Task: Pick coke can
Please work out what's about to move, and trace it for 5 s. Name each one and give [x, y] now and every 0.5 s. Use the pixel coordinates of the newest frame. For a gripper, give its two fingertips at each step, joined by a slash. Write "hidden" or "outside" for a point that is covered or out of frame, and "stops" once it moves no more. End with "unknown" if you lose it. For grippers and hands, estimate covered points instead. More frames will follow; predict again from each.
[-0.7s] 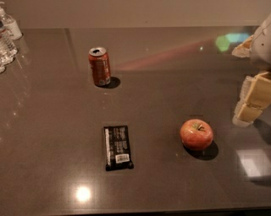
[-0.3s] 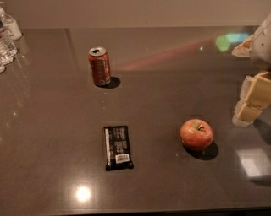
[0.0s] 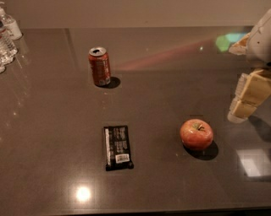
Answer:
robot gripper: [235, 119]/[231, 51] [219, 111]/[219, 47] [198, 104]/[202, 47] [176, 97]/[184, 46] [156, 89]/[165, 44] [140, 85]/[151, 43] [127, 81]/[142, 43] [114, 79]/[133, 45] [101, 78]/[124, 47] [90, 79]/[114, 50] [86, 76]/[105, 54]

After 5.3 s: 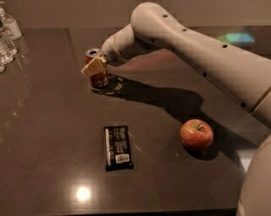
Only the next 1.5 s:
red coke can: [97, 68] [101, 63] [105, 57] [109, 45]
robot gripper: [84, 73]/[98, 57] [89, 66]/[103, 52] [94, 60]/[108, 46] [98, 49]/[111, 33]

